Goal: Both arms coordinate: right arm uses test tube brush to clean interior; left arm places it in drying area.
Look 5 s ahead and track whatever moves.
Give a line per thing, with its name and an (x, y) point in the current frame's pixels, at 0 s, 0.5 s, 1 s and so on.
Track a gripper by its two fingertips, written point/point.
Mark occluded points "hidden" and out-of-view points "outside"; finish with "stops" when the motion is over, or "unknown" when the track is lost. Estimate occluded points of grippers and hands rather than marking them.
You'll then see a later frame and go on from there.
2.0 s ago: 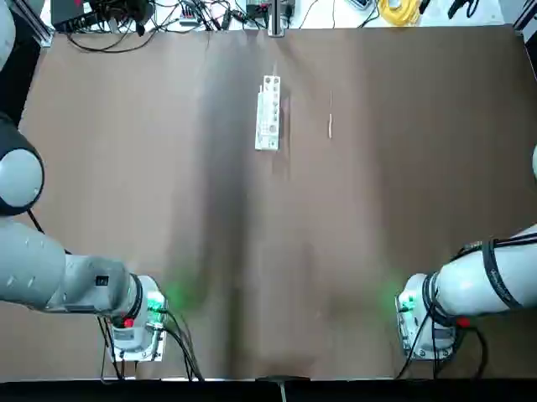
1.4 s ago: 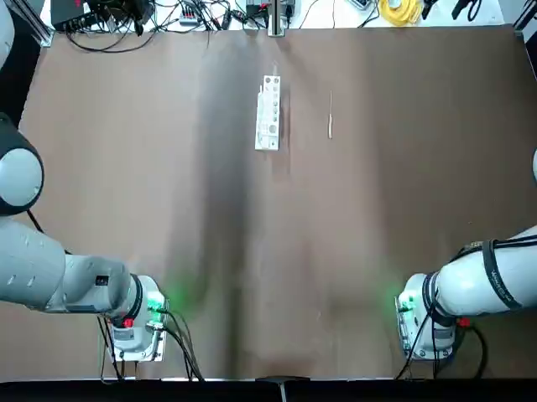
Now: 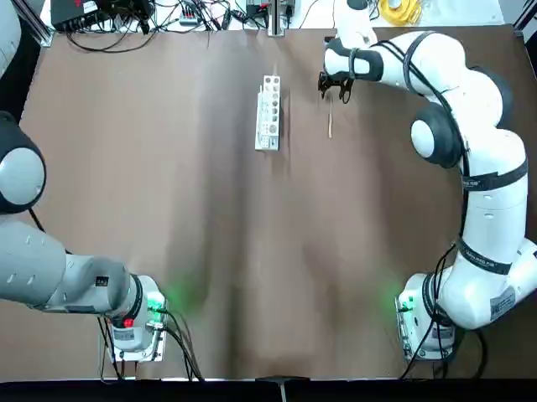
thin test tube brush: (331, 116) (331, 116) (331, 116) (332, 116) (334, 114) (341, 104) (324, 89) (315, 82) (308, 75) (311, 73) (312, 63)
right gripper: (322, 98)/(341, 99) (324, 106)/(338, 106) (327, 105)/(335, 106) (330, 105)/(332, 105) (329, 102)/(331, 102) (331, 96)/(334, 96) (313, 82)/(315, 82) (303, 75)/(305, 75) (297, 70)/(300, 71) (303, 65)/(305, 66) (306, 51)/(308, 54)

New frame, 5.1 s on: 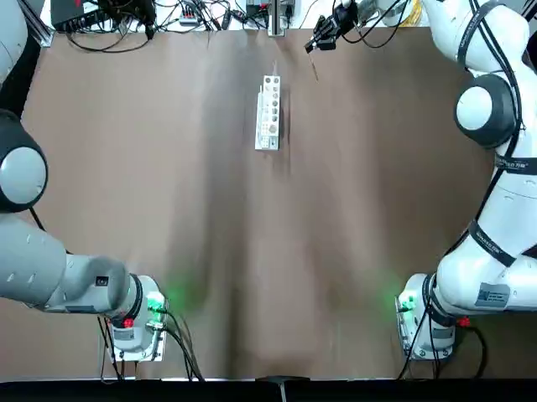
thin test tube brush: (312, 61) (297, 52) (282, 39) (274, 44) (274, 46) (275, 48) (276, 50) (277, 58) (276, 64) (275, 69) (275, 69)
right gripper: (306, 49)/(308, 52) (293, 38)/(295, 41) (281, 22)/(282, 25) (273, 25)/(273, 28) (272, 28)/(273, 31) (273, 29)/(274, 32) (274, 30)/(274, 33) (274, 38)/(275, 41) (274, 43)/(274, 46) (273, 49)/(274, 53) (273, 50)/(274, 54)

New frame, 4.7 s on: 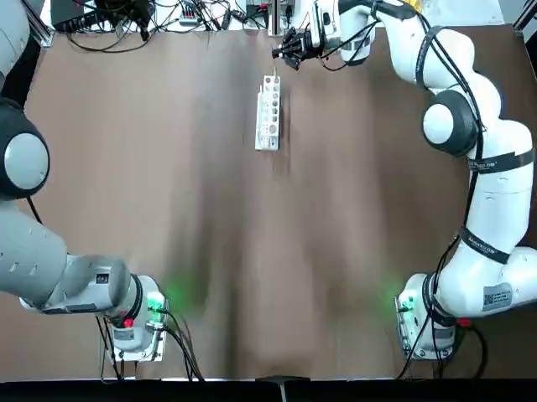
thin test tube brush: (275, 71) (275, 67) (275, 65) (275, 62) (276, 59) (276, 53) (281, 46) (293, 40) (315, 48) (344, 67) (365, 83)
left gripper: (146, 40)/(120, 36) (140, 46)/(122, 37) (156, 48)/(144, 38) (180, 50)/(177, 37) (201, 52)/(204, 33) (218, 56)/(221, 33) (236, 64)/(237, 42) (255, 73)/(254, 52) (268, 85)/(267, 64) (274, 92)/(273, 71) (278, 92)/(276, 72)
right gripper: (273, 53)/(274, 56) (273, 48)/(274, 51) (273, 44)/(274, 47) (273, 42)/(274, 45) (273, 39)/(274, 42) (274, 32)/(274, 35) (280, 25)/(280, 28) (291, 19)/(292, 22) (311, 30)/(312, 33) (336, 50)/(338, 53) (356, 66)/(359, 68)

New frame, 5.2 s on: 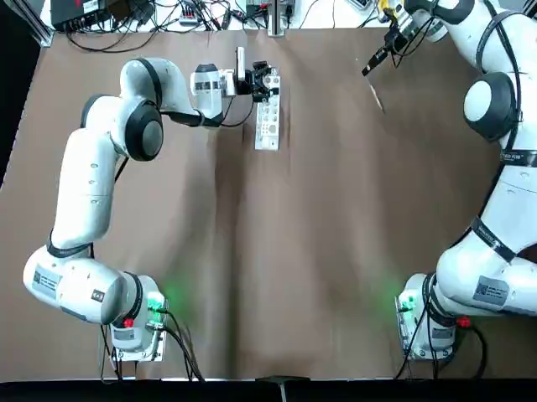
thin test tube brush: (372, 88) (387, 94) (405, 112) (406, 122) (408, 132) stops
clear glass test tube: (275, 80) (275, 80) (275, 80) (275, 80) (275, 80) (276, 80) (276, 80) (276, 80) (276, 73) (275, 61) (274, 51)
left gripper: (279, 91)/(277, 71) (279, 87)/(278, 67) (279, 82)/(278, 61) (279, 81)/(278, 65) (279, 81)/(278, 68) (280, 80)/(279, 70) (280, 79)/(279, 72) (280, 79)/(279, 72) (281, 68)/(280, 62) (280, 53)/(279, 47) (279, 38)/(278, 32)
right gripper: (363, 73)/(366, 75) (378, 81)/(381, 83) (399, 102)/(401, 103) (402, 107)/(409, 109) (405, 112)/(418, 116) (404, 114)/(418, 118) (403, 116)/(416, 120) (403, 123)/(417, 125) (402, 127)/(416, 127) (404, 101)/(416, 99) (410, 56)/(416, 50)

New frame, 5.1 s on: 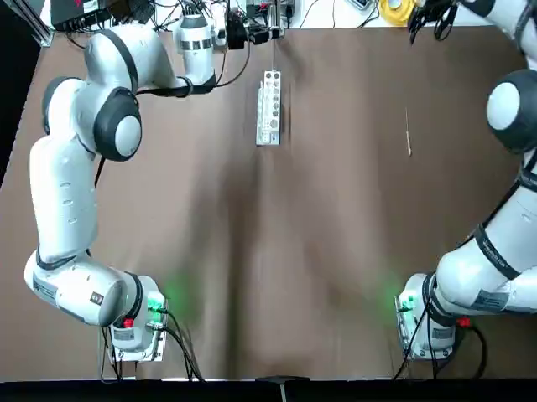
clear glass test tube: (274, 48) (269, 40) (267, 34) (262, 35) (258, 40) (257, 43) (259, 52) (261, 61) (261, 65) stops
left gripper: (279, 34)/(278, 28) (272, 24)/(271, 19) (267, 28)/(266, 24) (264, 39)/(263, 34) (261, 46)/(261, 40) (261, 48)/(260, 41) (263, 55)/(262, 48) (263, 62)/(263, 56) (263, 66)/(263, 59) stops
right gripper: (411, 44)/(416, 37) (403, 3)/(429, 5) outside (446, 7)/(478, 8) (447, 8)/(479, 7) (449, 11)/(481, 10) (448, 15)/(479, 14) (446, 17)/(477, 15) stops

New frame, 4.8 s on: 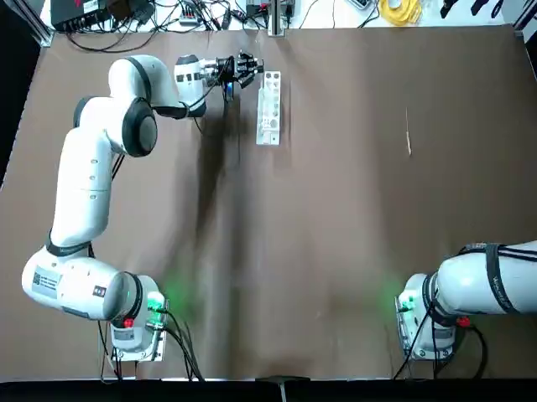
left gripper: (264, 70)/(263, 63) (264, 70)/(263, 63) (264, 70)/(263, 64) (264, 70)/(263, 64) (264, 70)/(263, 64) (264, 72)/(263, 65) (264, 75)/(263, 64) (262, 78)/(261, 58) (252, 64)/(250, 39) (224, 46)/(215, 28) (182, 37)/(160, 35)

